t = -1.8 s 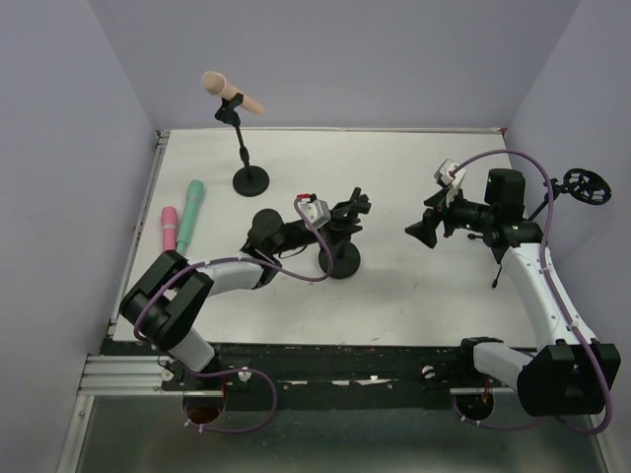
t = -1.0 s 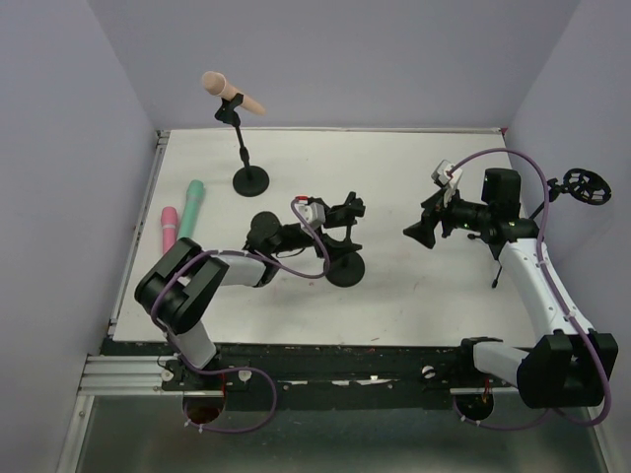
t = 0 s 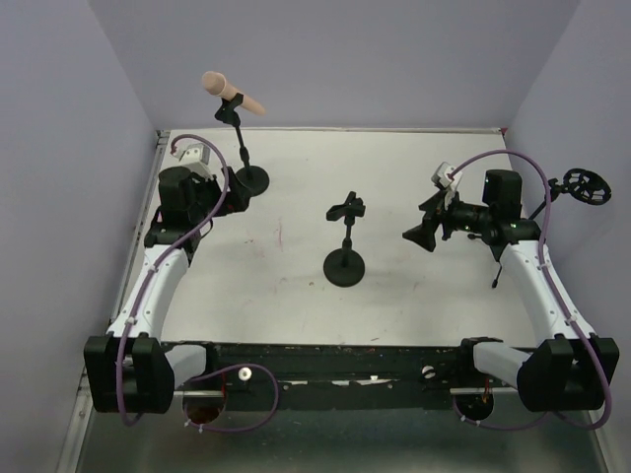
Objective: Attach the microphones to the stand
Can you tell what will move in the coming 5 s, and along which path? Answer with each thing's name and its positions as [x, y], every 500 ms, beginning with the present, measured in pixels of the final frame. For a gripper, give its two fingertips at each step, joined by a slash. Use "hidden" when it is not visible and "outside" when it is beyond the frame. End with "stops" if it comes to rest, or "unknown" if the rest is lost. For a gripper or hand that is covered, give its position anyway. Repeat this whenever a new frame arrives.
pink microphone: hidden [169, 245] [169, 245] [169, 245] [170, 246] [172, 247] [172, 246] [189, 240] [214, 233] [249, 218] [311, 184]
green microphone: hidden [190, 217] [190, 217] [190, 217] [194, 217] [201, 218] [208, 219] [212, 219] stops
robot's left gripper: [224, 193]/[252, 191] [159, 213]/[188, 202] [144, 218]/[167, 208] [156, 231]/[173, 224] [165, 238]/[178, 233] [163, 242]/[180, 237] [167, 244]/[177, 241] [168, 224]/[179, 220] [211, 228]/[222, 226] [253, 212]/[263, 219] [315, 184]/[321, 198]
robot's right gripper: [404, 233]/[420, 207] [402, 233]/[417, 208] [401, 235]/[415, 211] [402, 236]/[415, 212] [402, 238]/[415, 213] [402, 236]/[416, 211] [403, 236]/[417, 210] [403, 236]/[417, 210] [404, 240]/[416, 211] [411, 235]/[419, 202] [405, 214]/[404, 178]

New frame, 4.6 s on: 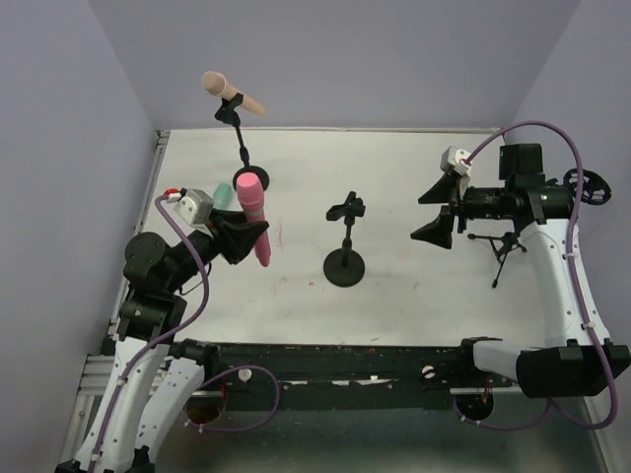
pink microphone: [254, 217] [319, 179] [359, 167] [399, 154] [410, 151] [410, 153] [409, 155] [343, 177] [293, 214] [286, 239] [285, 237]
robot's left gripper: [259, 213]/[268, 220] [326, 177]/[332, 191] [403, 158]/[411, 169] [413, 151]/[420, 161] [415, 146]/[424, 157] [417, 146]/[430, 162] [422, 147]/[429, 157] [362, 161]/[368, 174] [305, 226]/[312, 239] [296, 231]/[304, 244] [297, 231]/[304, 243]
robot's right gripper: [411, 234]/[418, 201] [404, 212]/[403, 176] [403, 210]/[397, 179] [400, 203]/[394, 180] [398, 200]/[395, 190] [398, 202]/[394, 192] [398, 204]/[395, 194] [398, 208]/[396, 169] [372, 233]/[363, 197] [351, 232]/[341, 199] [350, 234]/[343, 202]

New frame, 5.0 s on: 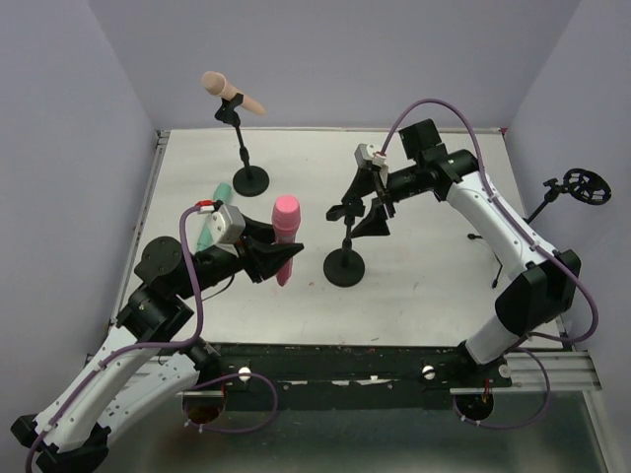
pink microphone: [285, 237] [286, 242] [286, 243] [286, 242] [286, 242] [286, 241] [289, 240] [293, 237] [296, 234] [305, 227] [324, 210]
robot's left gripper: [297, 231]/[304, 243] [297, 236]/[304, 249] [298, 236]/[306, 248] [297, 236]/[304, 247] [297, 235]/[304, 246] [298, 234]/[305, 246] [298, 234]/[305, 246] [304, 232]/[311, 243] [307, 228]/[314, 240] [314, 224]/[321, 236] [332, 200]/[339, 212]
robot's right gripper: [350, 234]/[343, 202] [355, 239]/[349, 209] [351, 244]/[345, 217] [346, 235]/[343, 222] [347, 232]/[346, 228] [356, 235]/[356, 231] [368, 252]/[368, 223] [373, 228]/[369, 194] [363, 231]/[356, 198] [360, 227]/[355, 208] [359, 225]/[356, 210]

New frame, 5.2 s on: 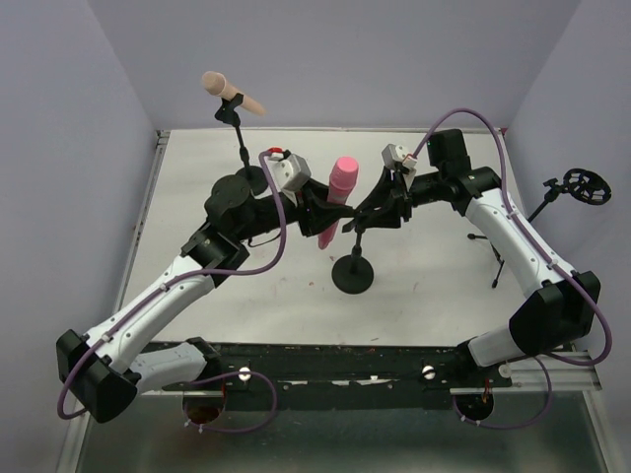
pink microphone: [337, 199] [350, 196] [349, 202] stops
robot's left gripper: [347, 195]/[353, 207] [359, 190]/[365, 201] [359, 196]/[365, 208] [357, 196]/[363, 207] [355, 195]/[362, 205] [352, 192]/[360, 202] [349, 193]/[359, 208] [340, 194]/[358, 218] [330, 185]/[343, 217] [343, 191]/[351, 221] [352, 197]/[356, 211]
robot's right gripper: [359, 225]/[356, 211] [359, 225]/[356, 210] [360, 225]/[356, 211] [359, 225]/[355, 211] [359, 225]/[356, 211] [363, 238]/[354, 208] [363, 239]/[355, 209] [364, 242]/[356, 213] [365, 240]/[355, 209] [365, 241]/[356, 213] [363, 235]/[356, 212]

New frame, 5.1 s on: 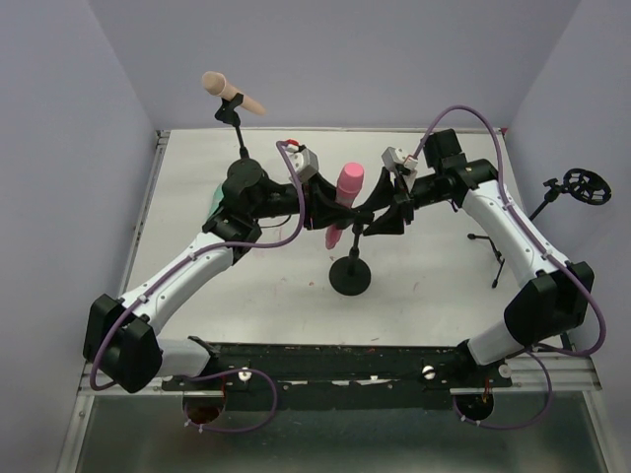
pink microphone: [345, 203] [346, 203] [349, 206] [347, 208] [348, 207] [351, 205] [347, 211] stops
robot's left gripper: [353, 200]/[356, 210] [355, 200]/[358, 211] [359, 201]/[362, 213] [357, 202]/[361, 213] [358, 201]/[362, 212] [361, 197]/[367, 208] [357, 201]/[363, 214] [341, 195]/[356, 225] [337, 188]/[345, 223] [349, 198]/[354, 230] [356, 202]/[359, 227]
robot's right gripper: [362, 233]/[356, 214] [361, 230]/[357, 216] [363, 235]/[356, 212] [362, 230]/[360, 221] [363, 231]/[360, 221] [363, 233]/[360, 222] [368, 244]/[359, 216] [370, 249]/[360, 217] [371, 249]/[361, 216] [366, 249]/[356, 218] [366, 246]/[359, 217]

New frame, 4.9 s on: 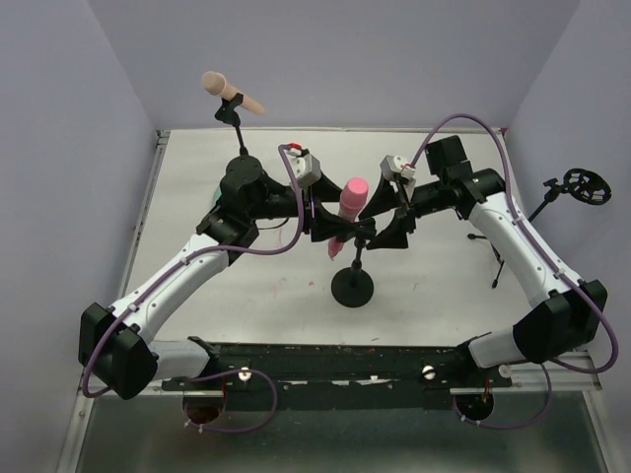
pink microphone: [348, 216] [349, 215] [346, 217] [347, 217] [348, 219] [347, 223] [346, 227] stops
robot's left gripper: [354, 200]/[357, 226] [359, 210]/[360, 221] [356, 210]/[359, 223] [359, 210]/[363, 223] [358, 212]/[362, 225] [358, 212]/[362, 225] [357, 219]/[360, 232] [358, 218]/[363, 230] [349, 205]/[362, 238] [309, 234]/[323, 268] [304, 267]/[319, 295]
robot's right gripper: [366, 246]/[358, 218] [365, 244]/[360, 223] [365, 243]/[361, 228] [364, 244]/[360, 230] [368, 255]/[359, 224] [367, 243]/[364, 230] [367, 244]/[365, 235] [371, 257]/[362, 226] [375, 258]/[366, 224] [382, 272]/[377, 239] [374, 276]/[370, 246]

